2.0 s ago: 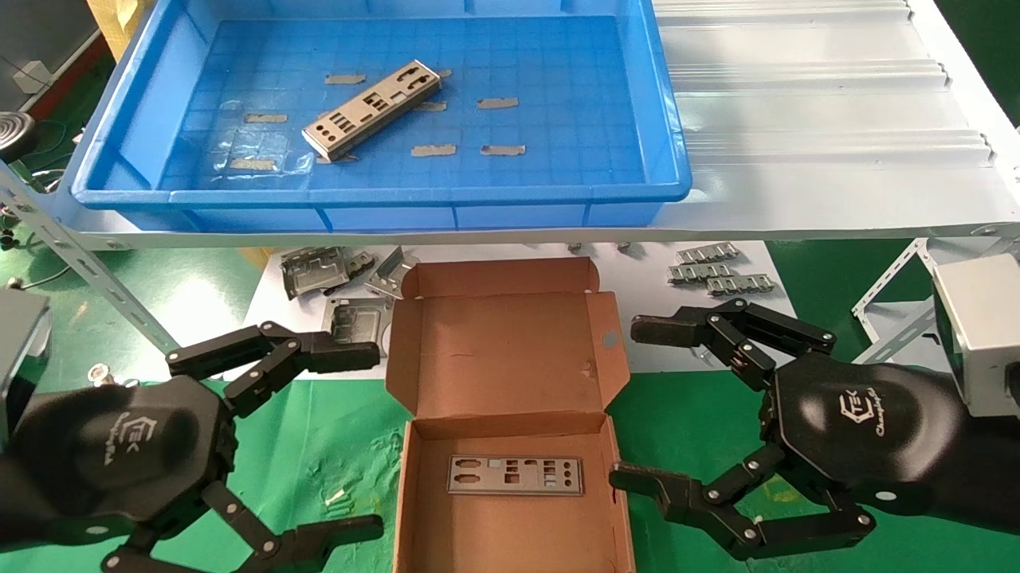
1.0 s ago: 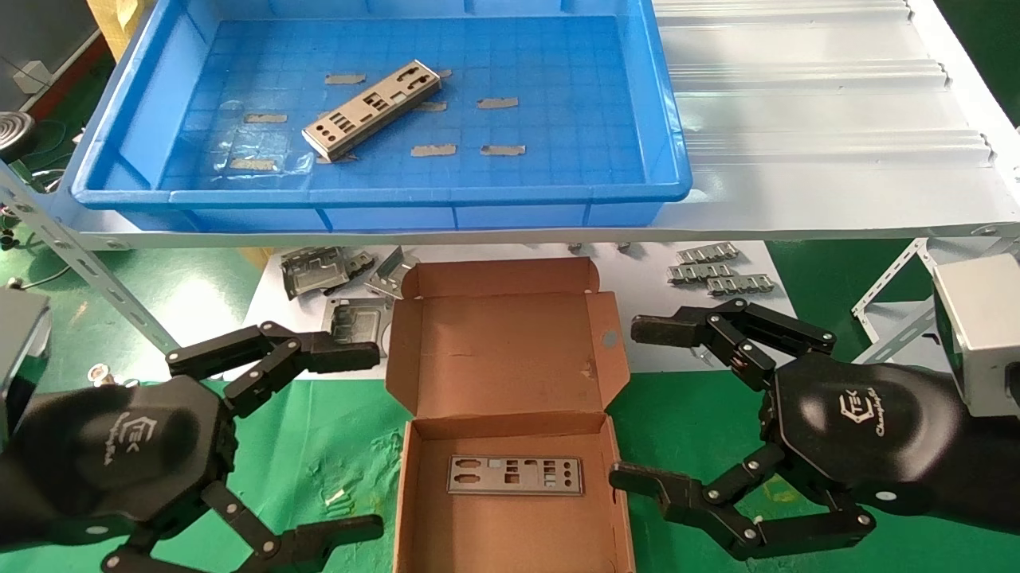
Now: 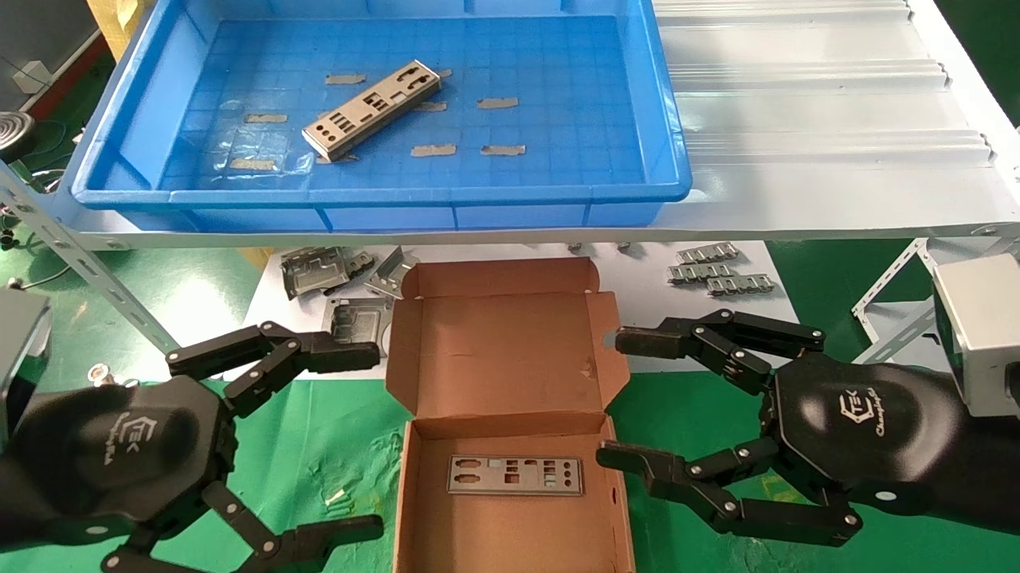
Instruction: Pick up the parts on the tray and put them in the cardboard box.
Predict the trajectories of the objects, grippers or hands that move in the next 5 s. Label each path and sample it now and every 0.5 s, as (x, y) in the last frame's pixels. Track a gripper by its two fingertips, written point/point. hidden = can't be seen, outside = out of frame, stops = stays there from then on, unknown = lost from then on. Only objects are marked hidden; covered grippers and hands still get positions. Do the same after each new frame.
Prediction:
robot's left gripper: (360, 502)/(360, 363) (360, 502)/(360, 363) (360, 502)/(360, 363) (362, 497)/(361, 358) (408, 306)/(385, 198) (431, 109)/(390, 38) (434, 98)/(391, 49) (419, 92)/(371, 48) (405, 85)/(354, 44) (414, 92)/(365, 52) (421, 99)/(374, 58)
robot's right gripper: (610, 457)/(622, 334) (597, 421)/(605, 357) (595, 396)/(597, 379) (595, 391)/(596, 383) (595, 391)/(596, 383) (595, 391)/(596, 383) (595, 394)/(596, 381) (596, 416)/(602, 361) (607, 451)/(618, 337) (618, 471)/(631, 326) (619, 474)/(632, 325)

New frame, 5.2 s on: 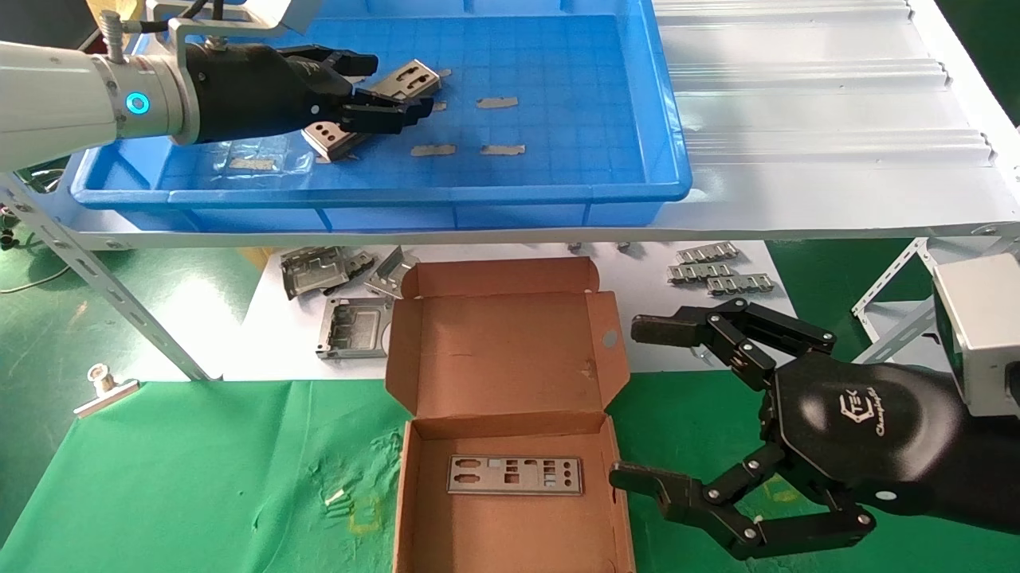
robot's left gripper: (420, 98)/(375, 58) (415, 94)/(383, 66) (408, 82)/(389, 66) (408, 83)/(386, 64) (414, 85)/(383, 59) (409, 81)/(383, 60) (404, 72)/(394, 64) (409, 65)/(405, 62) (411, 63)/(396, 50) (407, 67)/(369, 39) (414, 73)/(363, 43)

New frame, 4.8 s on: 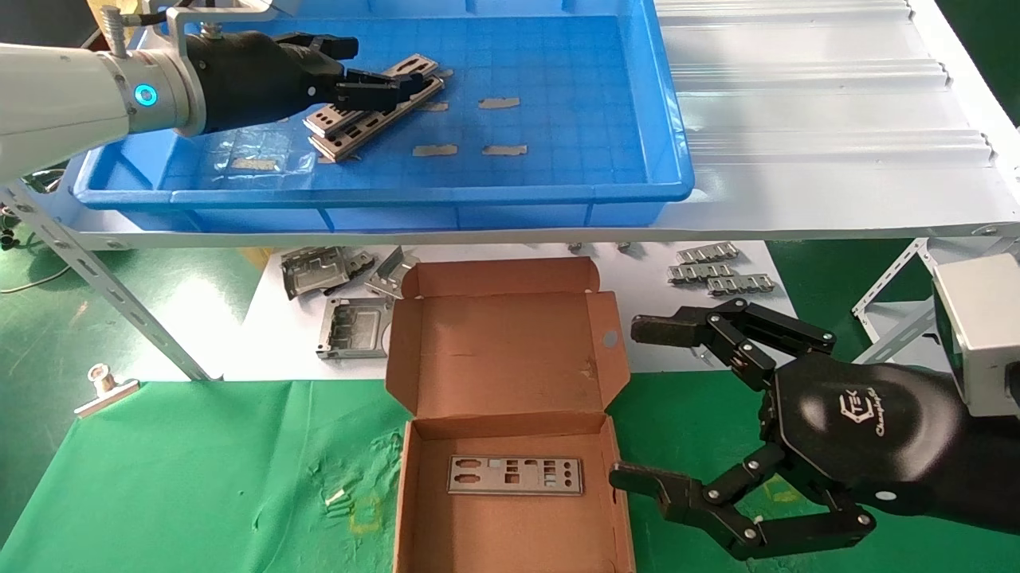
perforated metal plate: (370, 96) (370, 96) (370, 96) (371, 96) (371, 93) (387, 85) (459, 141) (499, 347) (520, 453) (514, 469) (512, 468)
robot's left gripper: (411, 71)/(364, 41) (415, 75)/(362, 47) (416, 74)/(365, 50) (412, 72)/(378, 56) (406, 63)/(385, 52) (419, 43)/(399, 31) (491, 115)/(479, 88) (521, 324)/(517, 291) (552, 460)/(546, 431) (545, 474)/(536, 446) (552, 473)/(539, 430)

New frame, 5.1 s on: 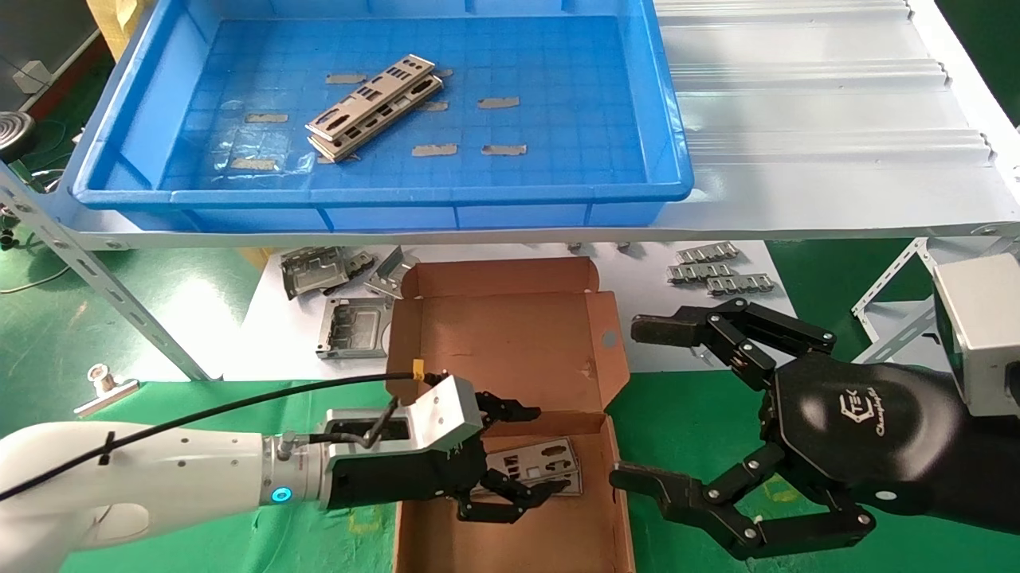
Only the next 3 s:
robot's left gripper: (556, 477)/(541, 427) (570, 526)/(551, 438) (555, 520)/(536, 425) (512, 496)/(493, 398) (462, 482)/(447, 376) (407, 485)/(399, 364) (358, 505)/(358, 364)

